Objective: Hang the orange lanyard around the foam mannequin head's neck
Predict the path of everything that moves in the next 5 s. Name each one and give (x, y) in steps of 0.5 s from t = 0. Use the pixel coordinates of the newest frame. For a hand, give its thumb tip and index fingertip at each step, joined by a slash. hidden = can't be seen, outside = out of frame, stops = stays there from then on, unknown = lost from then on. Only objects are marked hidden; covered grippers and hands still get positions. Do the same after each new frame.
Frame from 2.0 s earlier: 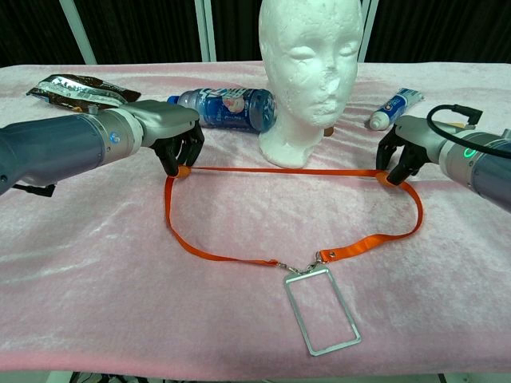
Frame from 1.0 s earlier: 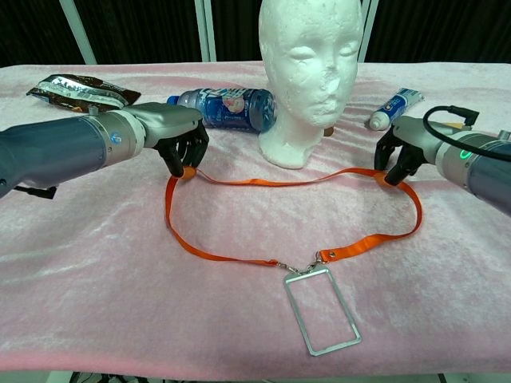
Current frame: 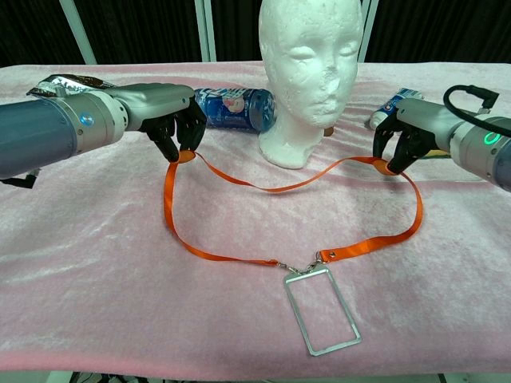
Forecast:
orange lanyard with badge holder: (299, 239) (300, 230) (308, 194) (322, 129) (326, 92) (321, 87) (315, 85) (311, 90) (303, 94) (302, 98) (298, 110)
left robot hand: (193, 155)/(191, 151) (193, 138)/(189, 134) (201, 92)/(196, 87) (206, 31)/(200, 26) (200, 0)/(195, 0) (193, 0)/(188, 0) (190, 0)/(185, 0) (189, 0)/(184, 0) (185, 1)/(180, 0) (192, 22)/(185, 17) (205, 53)/(196, 42)
right robot hand: (374, 163)/(377, 157) (393, 142)/(395, 136) (414, 77)/(415, 72) (440, 0)/(441, 0) outside outside outside outside outside outside outside

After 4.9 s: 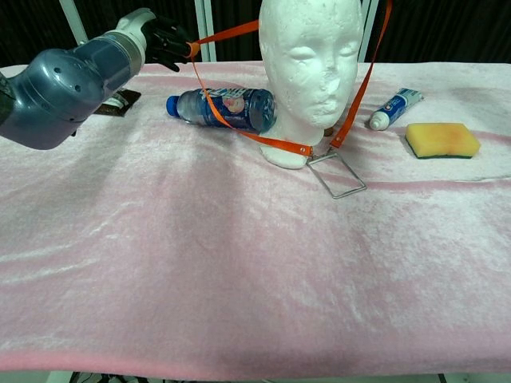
orange lanyard with badge holder: (297, 105) (299, 130) (290, 135) (290, 135) (290, 135) (290, 135) (290, 135) (290, 135) (291, 136) (294, 141) (301, 151)
left robot hand: (199, 47)/(192, 41) (228, 77)/(212, 45) (223, 56)/(210, 14) (161, 34)/(148, 0) outside outside outside outside outside outside outside
right robot hand: outside (371, 24)/(379, 0) (402, 0)/(411, 0) outside outside (489, 195)/(455, 172) (417, 197)/(390, 180) (377, 193)/(356, 180) (377, 201)/(357, 191) (376, 211)/(357, 206) (376, 228)/(358, 227)

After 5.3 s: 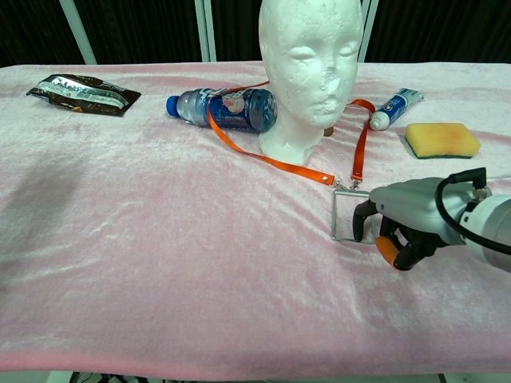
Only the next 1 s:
orange lanyard with badge holder: (305, 157) (308, 170) (307, 172)
right robot hand: (378, 239)/(359, 240) (379, 262)/(347, 233) (420, 212)/(385, 150)

